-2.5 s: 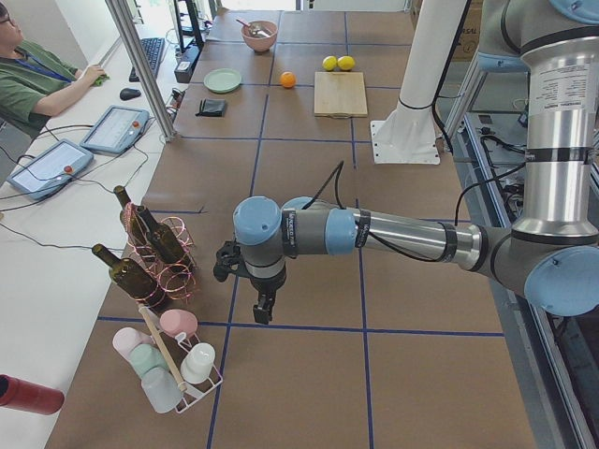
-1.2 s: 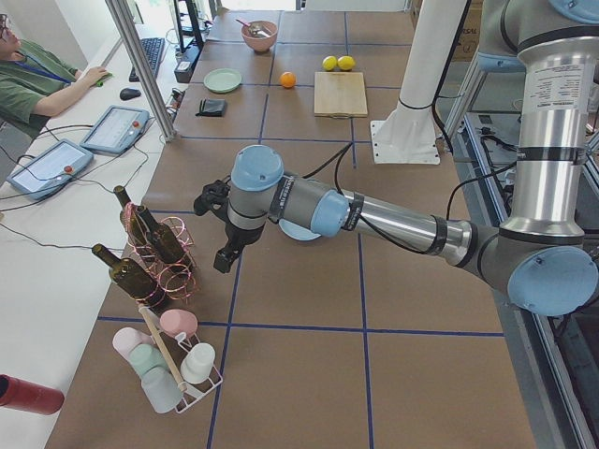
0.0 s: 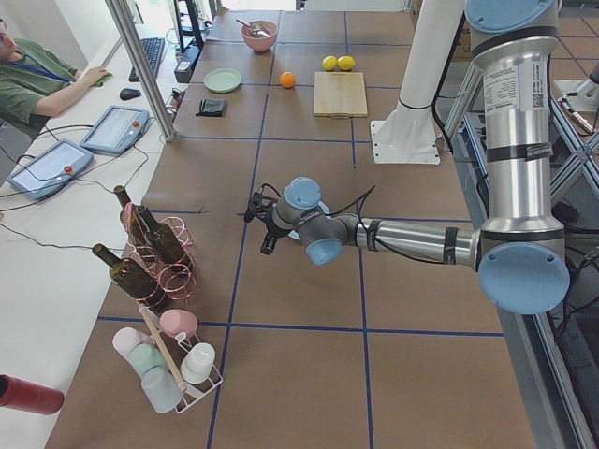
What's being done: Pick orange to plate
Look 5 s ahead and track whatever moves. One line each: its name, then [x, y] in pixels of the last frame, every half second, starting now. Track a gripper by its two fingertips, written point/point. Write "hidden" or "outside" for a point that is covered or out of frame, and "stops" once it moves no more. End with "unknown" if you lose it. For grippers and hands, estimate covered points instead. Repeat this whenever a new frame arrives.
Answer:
light blue plate: [302, 219] [302, 219] [302, 219] [302, 219] [298, 209] [294, 199] [287, 176] [280, 150] [276, 134] stops
robot's left gripper: [262, 251]/[271, 229] [284, 243]/[287, 227] [290, 243]/[292, 229] [292, 241]/[294, 231] [294, 237]/[295, 233] [292, 222]/[292, 221] [278, 182]/[278, 181] [271, 150]/[271, 150] [276, 149]/[276, 148] [277, 153]/[278, 147] [271, 156]/[277, 139]

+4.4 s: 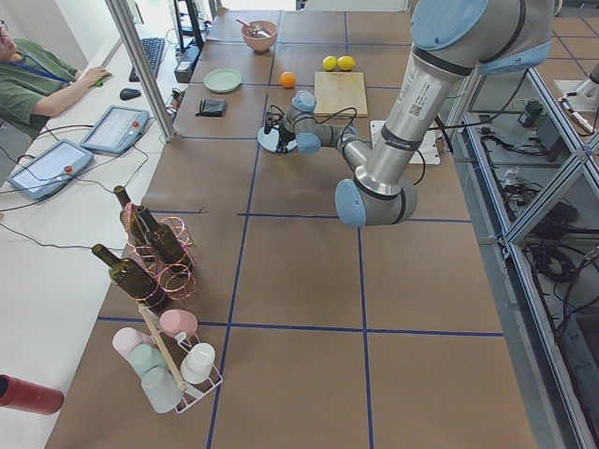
robot's left gripper: [277, 152]/[278, 150] [274, 155]/[278, 138] [256, 170]/[266, 150] [240, 232]/[251, 208] [252, 307]/[265, 276] [262, 320]/[273, 288] stops
robot's right gripper: [303, 12]/[299, 5] [302, 12]/[299, 6] [298, 11]/[294, 5] [288, 23]/[282, 15] [282, 38]/[277, 31] [285, 60]/[282, 52] [291, 81]/[289, 71] [291, 86]/[290, 75] [291, 88]/[289, 77] [289, 89]/[287, 79] [283, 92]/[282, 83]

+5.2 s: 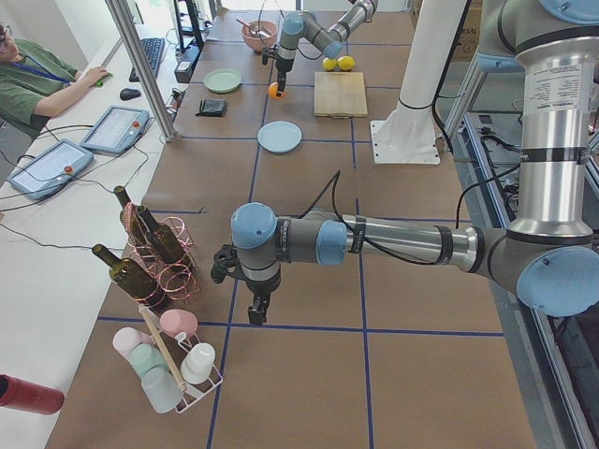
orange fruit: [276, 91] [277, 106] [277, 122] [278, 134] stops
robot's left gripper: [262, 320]/[273, 288] [261, 318]/[272, 287] [259, 317]/[271, 286] [260, 318]/[271, 286] [260, 318]/[272, 286] [262, 319]/[273, 287] [264, 312]/[275, 280] [264, 311]/[275, 279] stops
robot's right gripper: [278, 98]/[278, 89] [270, 125]/[273, 114] [275, 136]/[279, 125] [276, 139]/[280, 126] [262, 120]/[266, 108] [253, 61]/[251, 51] [265, 20]/[261, 11] [287, 6]/outside [295, 7]/outside stops

